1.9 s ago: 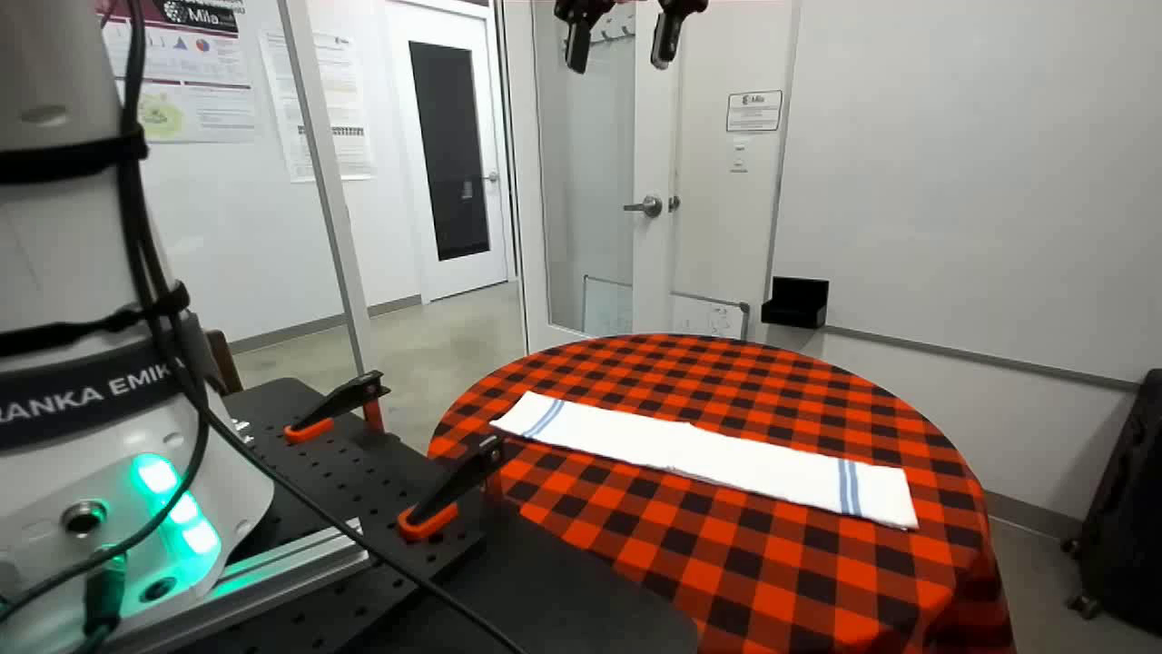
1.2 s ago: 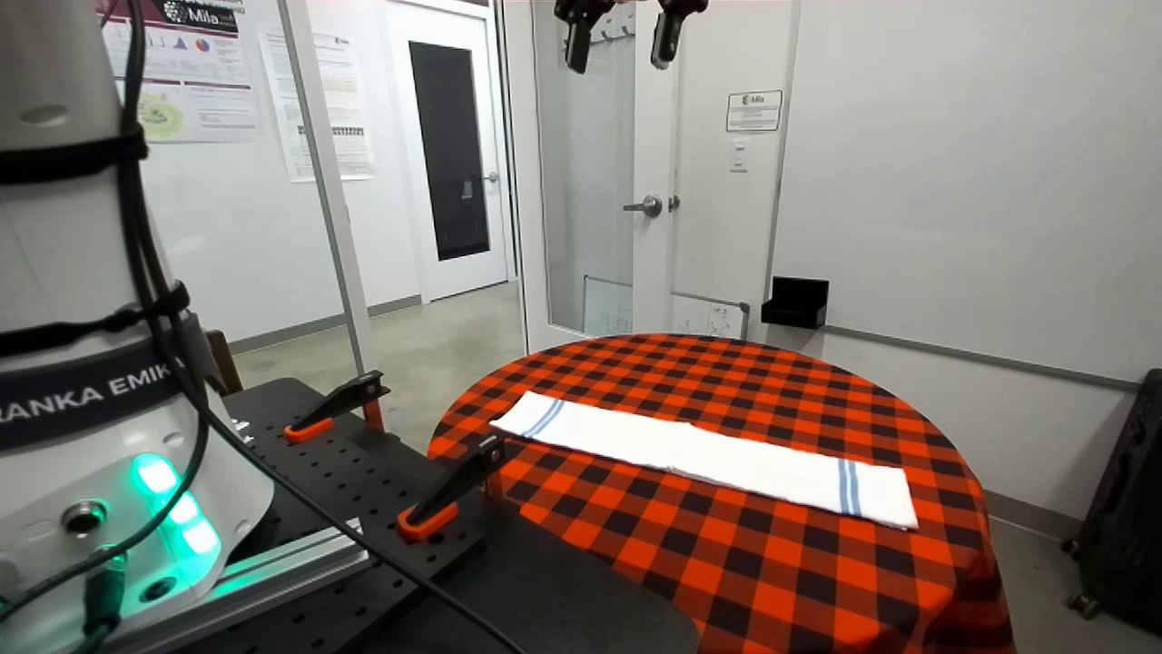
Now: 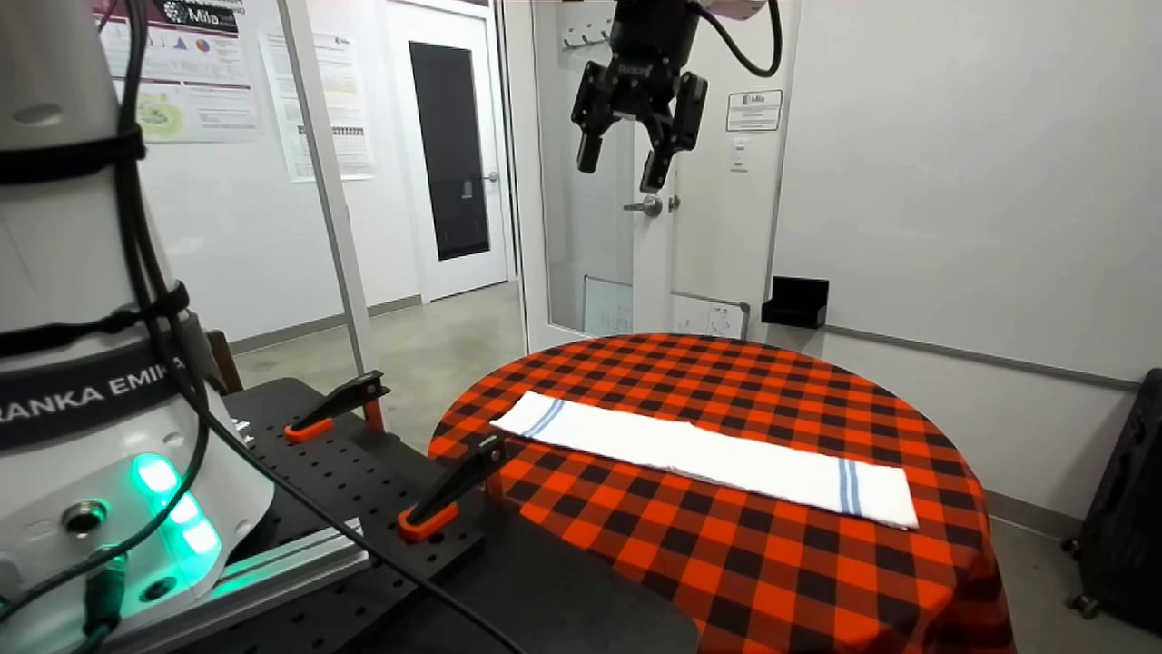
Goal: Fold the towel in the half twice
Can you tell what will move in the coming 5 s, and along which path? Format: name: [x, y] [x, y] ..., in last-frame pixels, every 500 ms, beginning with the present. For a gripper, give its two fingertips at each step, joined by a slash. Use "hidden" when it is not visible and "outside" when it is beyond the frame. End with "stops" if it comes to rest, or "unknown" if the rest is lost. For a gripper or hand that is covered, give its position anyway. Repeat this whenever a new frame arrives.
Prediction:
white towel with blue stripes: [703, 456] [703, 456] [703, 456] [703, 456] [703, 456] [703, 456] [703, 456] [703, 456] [704, 456] [707, 451] [721, 423]
gripper: [653, 196]/[593, 178] [653, 194]/[593, 176] [639, 222]/[586, 211] [683, 311]/[634, 301] [698, 370]/[652, 358] [697, 413]/[653, 399] [700, 437]/[656, 422] [701, 454]/[666, 442] [693, 445]/[684, 442] [694, 433]/[692, 432] [707, 378]/[705, 377]

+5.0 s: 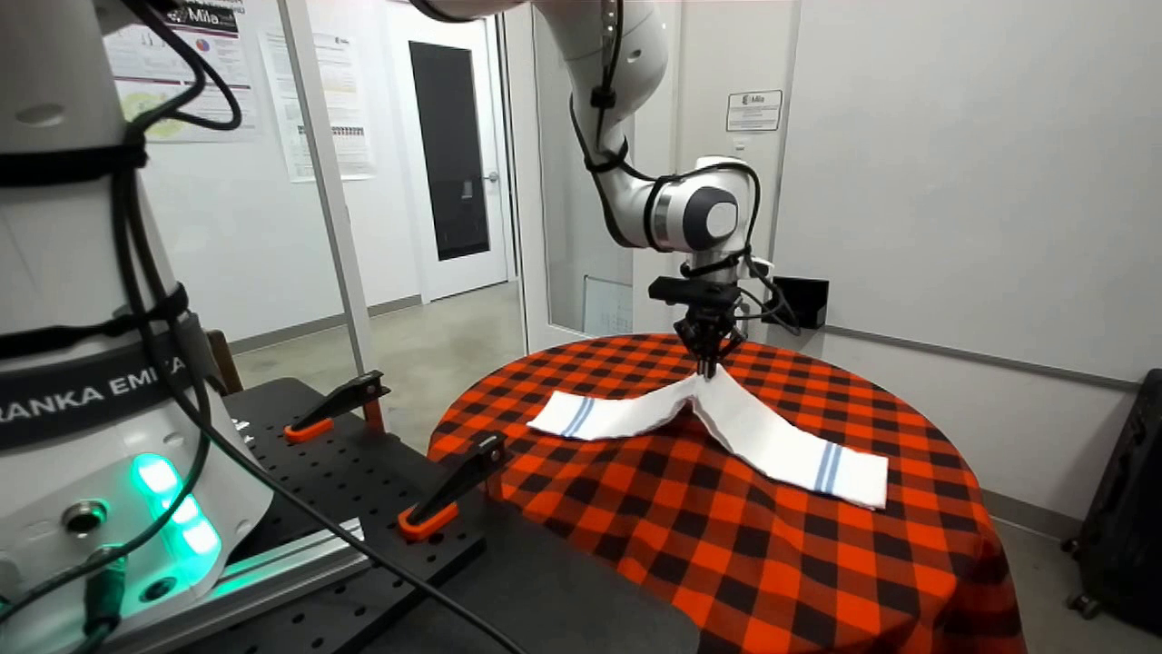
white towel with blue stripes: [721, 423] [705, 400] [690, 377] [649, 350] [605, 322] [564, 300] [566, 322] [590, 367] [626, 394] [668, 407] [690, 421]
gripper: [707, 378]/[705, 377] [706, 336]/[705, 336] [685, 299]/[683, 299] [645, 260]/[643, 259] [602, 239]/[600, 239] [561, 208]/[560, 208] [580, 245]/[579, 244] [614, 328]/[613, 327] [692, 331]/[691, 330] [752, 326]/[750, 327] [758, 362]/[757, 363]

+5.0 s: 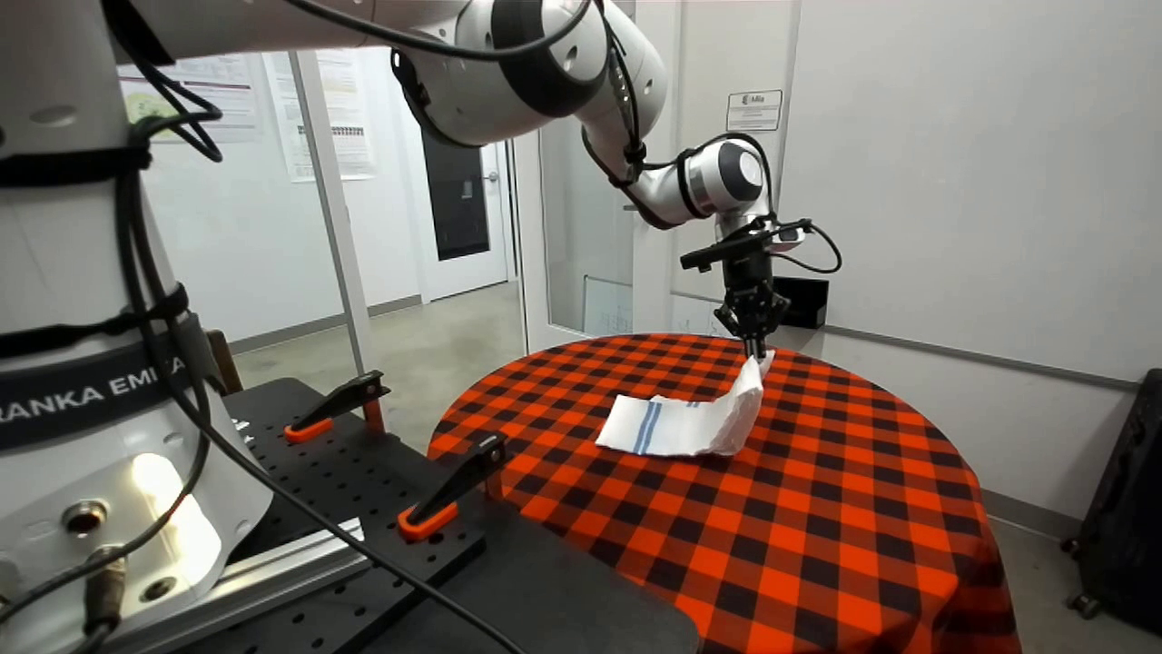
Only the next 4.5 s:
white towel with blue stripes: [690, 421] [676, 414] [657, 412] [656, 419] stops
gripper: [758, 362]/[757, 363] [682, 359]/[681, 359] [633, 367]/[631, 366] [610, 381]/[592, 372] [621, 343]/[588, 319] [666, 330]/[629, 306] [698, 294]/[659, 275] [734, 271]/[688, 259] [749, 237]/[695, 233] [716, 200]/[655, 196]

